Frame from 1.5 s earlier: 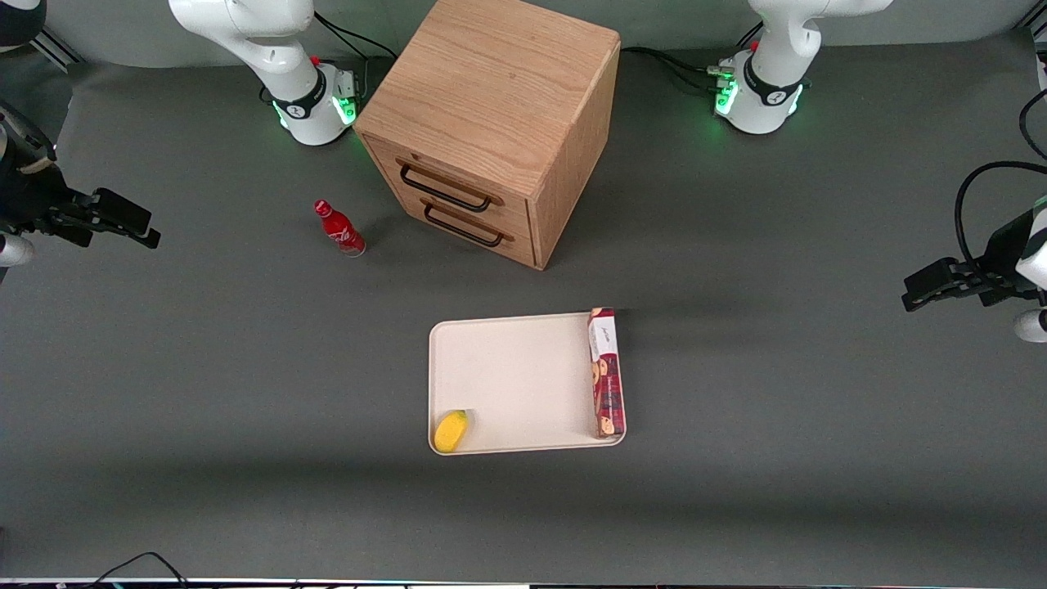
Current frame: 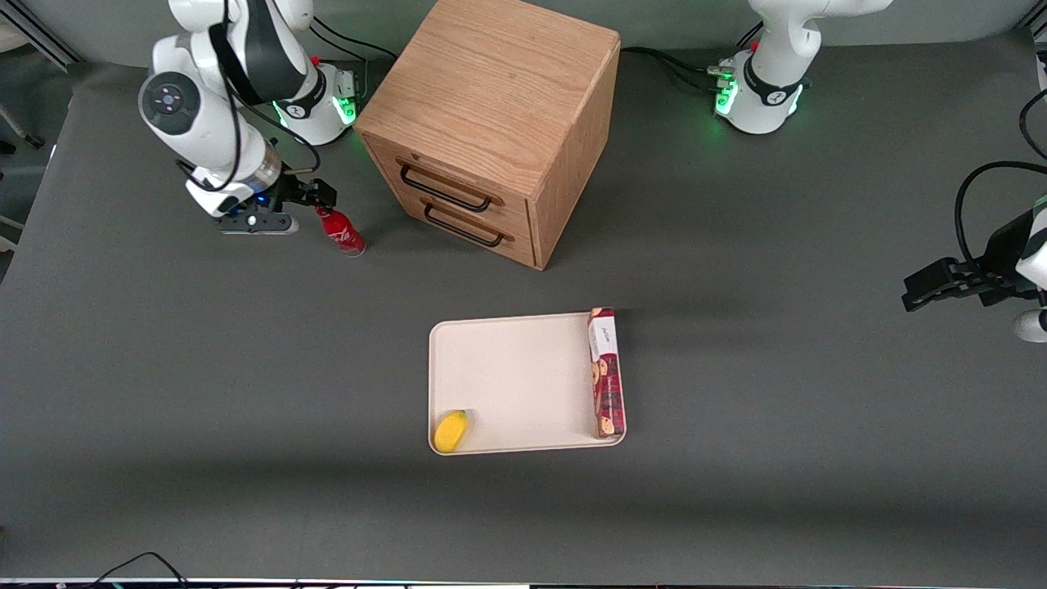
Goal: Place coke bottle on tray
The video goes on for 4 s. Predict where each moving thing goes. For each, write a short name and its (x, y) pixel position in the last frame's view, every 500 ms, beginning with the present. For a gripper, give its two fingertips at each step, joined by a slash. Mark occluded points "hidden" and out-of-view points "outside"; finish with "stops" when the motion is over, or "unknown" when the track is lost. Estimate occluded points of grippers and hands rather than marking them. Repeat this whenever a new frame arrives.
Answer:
red coke bottle: (340, 229) (340, 229) (340, 229) (336, 229) (302, 231) (334, 262) (431, 321) (458, 344) (458, 349)
left gripper: (326, 208)/(334, 193) (326, 210)/(335, 196) (327, 212)/(336, 199) (321, 214)/(331, 201) (273, 211)/(283, 196) (305, 246)/(318, 230) (418, 320)/(436, 304) (451, 347)/(471, 332) (442, 331)/(456, 315)

